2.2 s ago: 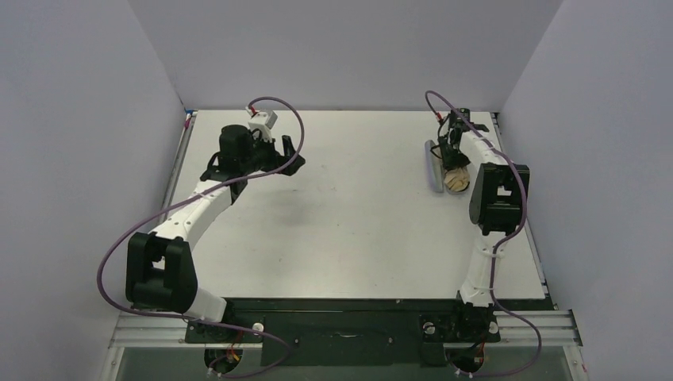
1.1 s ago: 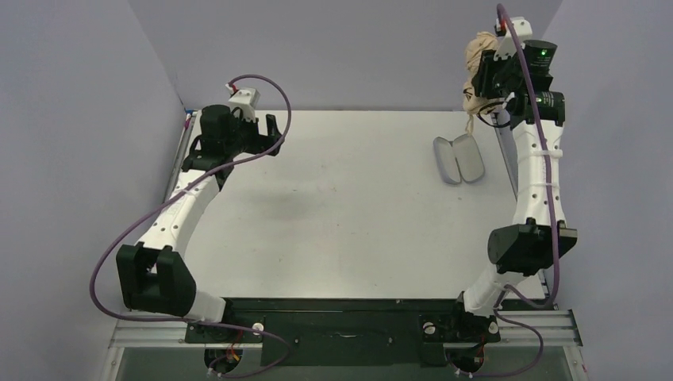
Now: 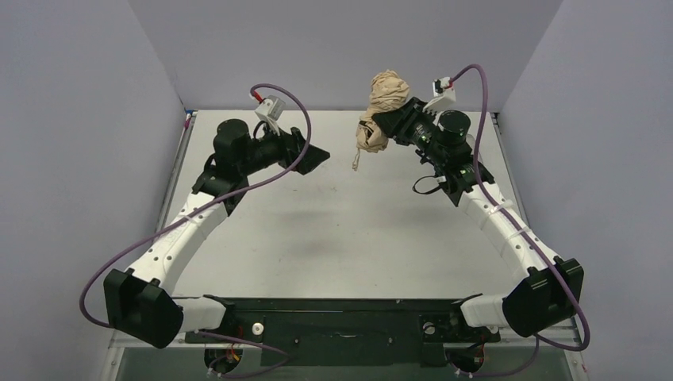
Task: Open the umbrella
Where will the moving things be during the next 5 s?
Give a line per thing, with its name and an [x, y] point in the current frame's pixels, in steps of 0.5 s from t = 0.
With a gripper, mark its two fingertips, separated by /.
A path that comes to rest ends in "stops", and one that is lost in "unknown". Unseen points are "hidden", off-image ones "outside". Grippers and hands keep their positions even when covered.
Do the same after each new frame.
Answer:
beige folding umbrella: [382, 111] [381, 113] [381, 115] [388, 112] [397, 101] [393, 102] [390, 106] [393, 111] [392, 117] [396, 111] [402, 101]
robot's left gripper: [309, 144]/[330, 154] [342, 159]/[357, 171] [354, 170]/[355, 171] [355, 181]/[356, 182] [349, 194]/[350, 196] [346, 140]/[360, 155] [360, 154]/[372, 166] [360, 159]/[369, 169] [356, 164]/[368, 176] [349, 182]/[359, 194] [338, 203]/[346, 213]
robot's right gripper: [375, 116]/[381, 118] [371, 119]/[378, 122] [371, 122]/[377, 125] [381, 119]/[387, 121] [390, 101]/[396, 103] [385, 103]/[392, 105] [383, 106]/[392, 108] [387, 111]/[397, 112] [384, 119]/[394, 120] [390, 112]/[400, 114] [398, 98]/[407, 100]

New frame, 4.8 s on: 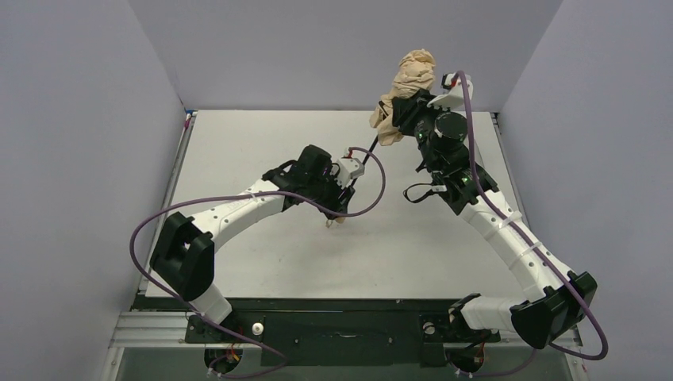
beige folding umbrella: [402, 102] [403, 100] [401, 99] [400, 98] [393, 97] [372, 105] [355, 111] [351, 108] [347, 112] [353, 117] [362, 124]
robot's left gripper: [338, 204]/[346, 214] [342, 190]/[350, 201] [333, 198]/[339, 206] [329, 205]/[333, 212] [332, 178]/[344, 197] [331, 111]/[348, 133] [349, 121]/[361, 136] [338, 117]/[341, 121] [347, 129]/[346, 132] [357, 143]/[354, 146] [326, 101]/[337, 114]
robot's right gripper: [397, 98]/[407, 100] [397, 97]/[406, 99] [400, 96]/[409, 99] [396, 102]/[405, 105] [389, 92]/[397, 94] [366, 104]/[373, 103] [348, 113]/[356, 110] [357, 100]/[379, 89] [364, 114]/[382, 98] [352, 107]/[359, 100] [364, 100]/[372, 99]

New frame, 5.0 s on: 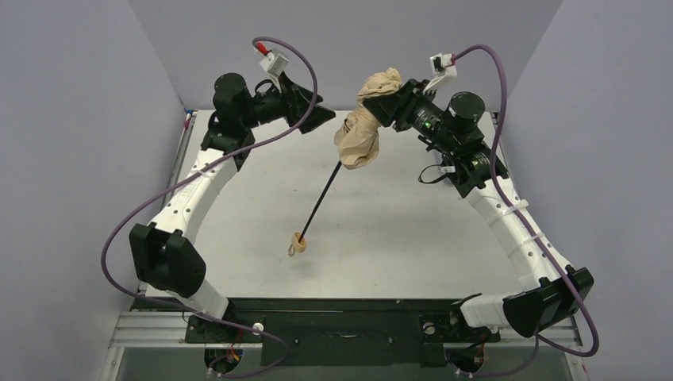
beige folding umbrella: [363, 124] [362, 128] [362, 132] [352, 120] [342, 101] [348, 101] [350, 103] [352, 105] [354, 106] [355, 107] [362, 110]
robot's left gripper: [323, 99]/[336, 113] [351, 110]/[372, 141] [359, 125]/[373, 150] [361, 132]/[366, 139] [342, 114]/[347, 117] [354, 120]/[358, 124] [354, 122]/[357, 126] [355, 124]/[358, 128] [355, 124]/[357, 128] [356, 127]/[358, 130] [360, 132]/[361, 138]
robot's right gripper: [366, 101]/[373, 100] [382, 105]/[392, 110] [380, 110]/[389, 116] [378, 103]/[392, 112] [388, 100]/[402, 101] [357, 107]/[370, 107] [361, 102]/[366, 102] [360, 102]/[366, 102] [365, 102]/[367, 102] [368, 106]/[370, 105] [396, 143]/[399, 141]

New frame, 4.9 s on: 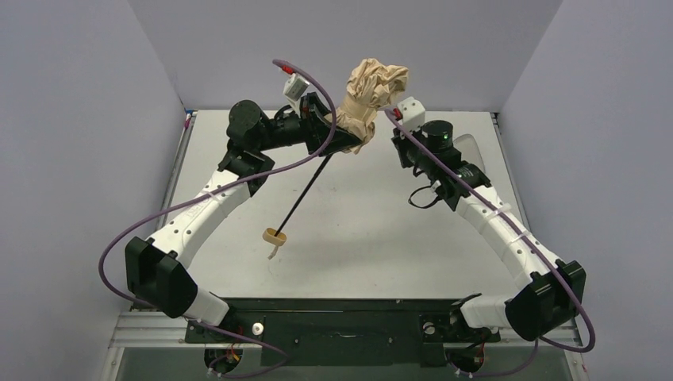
beige folding umbrella: [362, 109] [364, 113] [363, 122] [362, 127] [362, 127] [362, 127] [362, 124] [363, 124] [365, 127] [369, 134] [354, 117]
robot's left gripper: [361, 132]/[361, 138] [359, 133]/[361, 139] [359, 145]/[361, 151] [358, 148]/[361, 154] [355, 145]/[357, 151] [356, 147]/[357, 153] [357, 144]/[358, 150] [358, 146]/[360, 151] [357, 145]/[359, 151] [362, 155]/[363, 161] [353, 142]/[356, 147]
robot's right gripper: [395, 143]/[397, 142] [380, 130]/[399, 120] [358, 129]/[378, 119] [365, 126]/[370, 124] [366, 127]/[375, 123] [369, 131]/[374, 129] [368, 142]/[376, 136] [367, 141]/[376, 136] [372, 136]/[373, 135] [385, 136]/[387, 136] [391, 141]/[408, 134]

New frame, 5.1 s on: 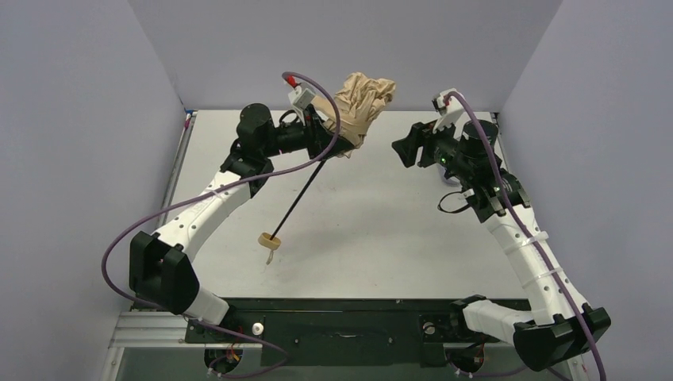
beige folding umbrella: [352, 115] [354, 124] [338, 107] [316, 77] [321, 73] [326, 74] [331, 76] [336, 79] [341, 81] [341, 87] [330, 103]
robot's left gripper: [351, 139]/[354, 143] [357, 152]/[360, 160] [328, 108]/[334, 114] [326, 99]/[330, 97] [336, 94]/[338, 92] [339, 93]/[341, 92] [343, 96]/[345, 94] [339, 104]/[342, 100] [290, 106]/[305, 115] [319, 140]/[325, 170] [347, 159]/[345, 173]
robot's right gripper: [394, 143]/[412, 136] [394, 140]/[414, 133] [406, 136]/[426, 134] [347, 150]/[365, 141] [321, 142]/[333, 140] [317, 138]/[325, 136] [318, 138]/[322, 137] [322, 145]/[324, 145] [338, 132]/[339, 133] [337, 135]/[339, 136] [336, 143]/[337, 145]

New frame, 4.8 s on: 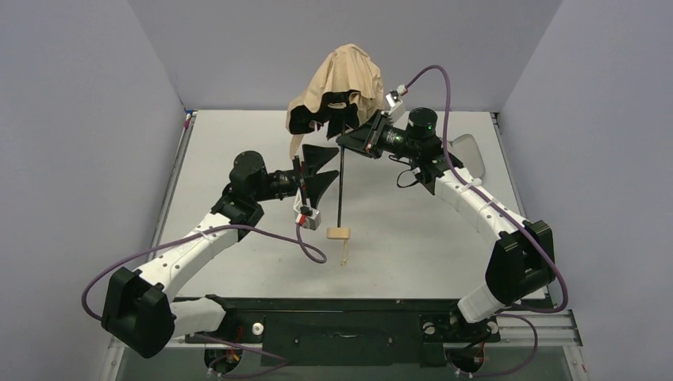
beige folding umbrella: [335, 97] [323, 113] [318, 138] [322, 178] [327, 219] [319, 205] [342, 208] [344, 210] [342, 212] [339, 214] [336, 197]
robot's left gripper: [339, 151]/[339, 172] [352, 164]/[351, 168] [351, 159]/[351, 161] [282, 25]/[285, 27] [346, 111]/[348, 111] [357, 138]/[359, 140] [362, 137]/[363, 140] [367, 139]/[368, 142] [371, 148]/[372, 151] [359, 155]/[360, 158] [353, 139]/[354, 142]
robot's right gripper: [337, 141]/[338, 142] [332, 150]/[333, 152] [342, 141]/[350, 145] [416, 89]/[429, 93] [418, 107]/[432, 112] [413, 122]/[423, 123] [369, 165]/[372, 165] [348, 164]/[350, 164] [342, 166]/[344, 166] [359, 171]/[368, 168] [357, 160]/[364, 157]

